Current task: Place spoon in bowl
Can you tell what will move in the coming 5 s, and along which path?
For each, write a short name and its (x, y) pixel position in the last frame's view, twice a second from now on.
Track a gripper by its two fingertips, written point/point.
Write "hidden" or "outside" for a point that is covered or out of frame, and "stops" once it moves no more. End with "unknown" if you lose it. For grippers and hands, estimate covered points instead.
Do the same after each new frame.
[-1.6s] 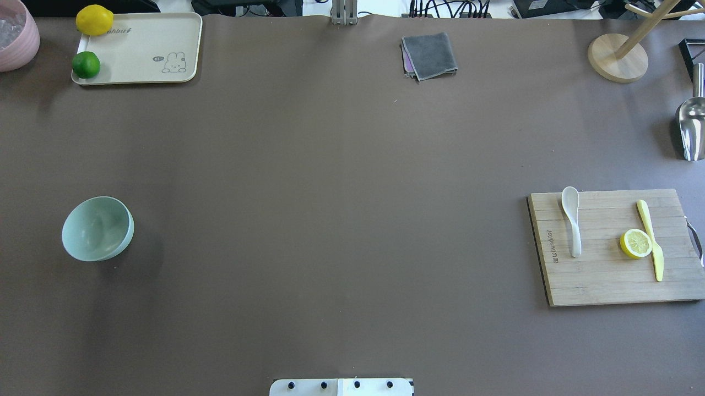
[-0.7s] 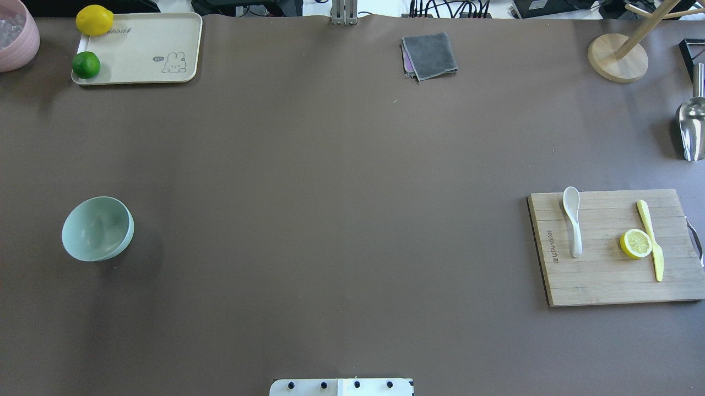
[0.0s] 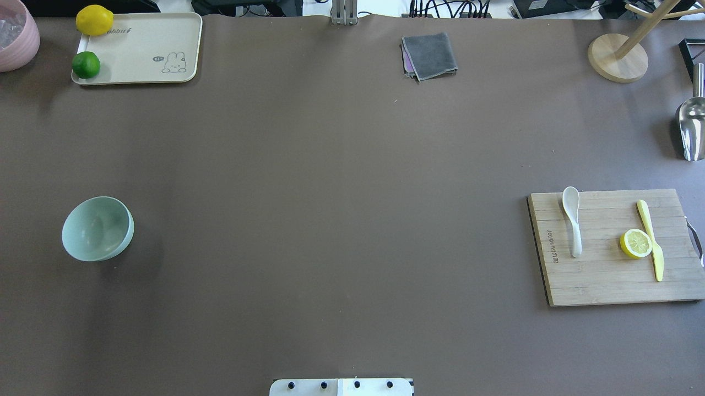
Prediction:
pale green bowl: (98, 229) (98, 229) (98, 229) (98, 229) (98, 229) (98, 229) (97, 228) (102, 217) (144, 180) (246, 142) (306, 169)
robot's left gripper: outside outside outside (19, 159)/(53, 154) (50, 193)/(84, 189) (55, 220)/(87, 219) (72, 230)/(81, 230) (82, 228)/(83, 228) (137, 176)/(138, 176) (227, 156)/(229, 156) (278, 179)/(279, 178)
robot's right gripper: outside outside outside outside (696, 160)/outside (678, 158)/outside (675, 158)/outside (676, 159)/outside (654, 159)/(695, 157) (601, 164)/(644, 161) (577, 165)/(620, 166)

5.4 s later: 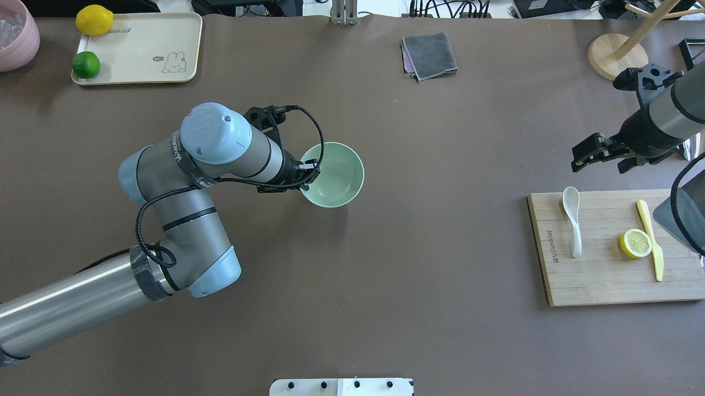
white spoon: (573, 219) (573, 219) (573, 219) (573, 219) (573, 219) (573, 219) (573, 219) (573, 219) (573, 218) (565, 206) (516, 186)
robot's left gripper: (303, 184)/(305, 184) (299, 187)/(310, 184) (277, 174)/(316, 162) (260, 154)/(300, 141) (257, 149)/(298, 137) (256, 148)/(297, 136) (255, 148)/(296, 136) (255, 148)/(296, 136) (254, 147)/(295, 135) (209, 136)/(250, 130) (173, 112)/(215, 107)
robot's right gripper: (575, 168)/(618, 169) (575, 169)/(618, 170) (574, 180)/(617, 180) (572, 200)/(615, 198) (571, 221)/(612, 218) (564, 230)/(603, 227) (562, 230)/(597, 227) (563, 229)/(586, 229) (567, 229)/(574, 229) (561, 219)/(568, 219) (532, 198)/(539, 198)

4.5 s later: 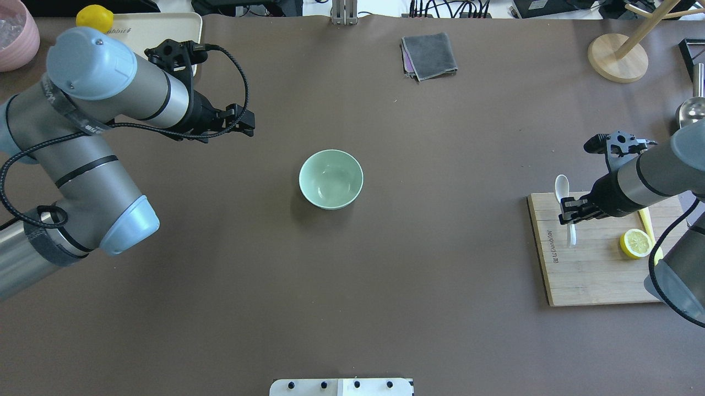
white spoon: (566, 207) (517, 187) (468, 166) (413, 154) (363, 162) (347, 166) hidden hidden hidden hidden (336, 192)
robot's left gripper: (209, 136)/(251, 130) (174, 112)/(215, 107) (122, 121)/(164, 124) (54, 120)/(98, 129) (24, 116)/(70, 127) (23, 117)/(69, 128) (22, 118)/(68, 129) (20, 121)/(66, 131) stops
robot's right gripper: (561, 219)/(568, 219) (533, 199)/(540, 198) (482, 170)/(489, 170) (408, 167)/(416, 167) (355, 176)/(362, 176) (335, 177)/(343, 176) (331, 186)/(339, 185) (342, 194)/(349, 193) (341, 200)/(349, 198) (321, 198)/(352, 190) (345, 179)/(392, 168)

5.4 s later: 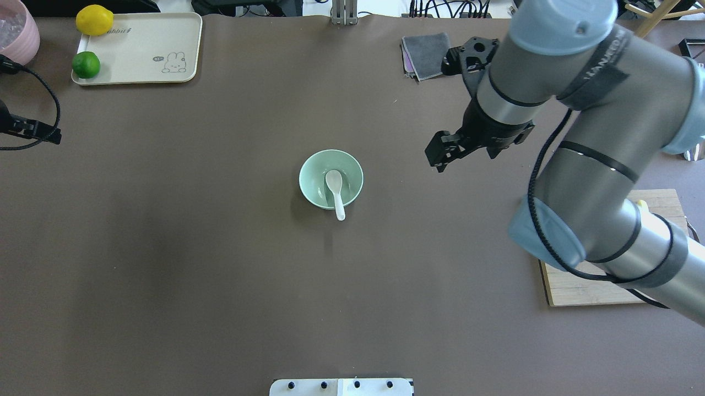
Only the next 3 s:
robot's left gripper: (9, 128)/(55, 138) outside outside outside stops
robot's right gripper: (440, 166)/(487, 154) (562, 138)/(612, 126) outside outside outside outside outside

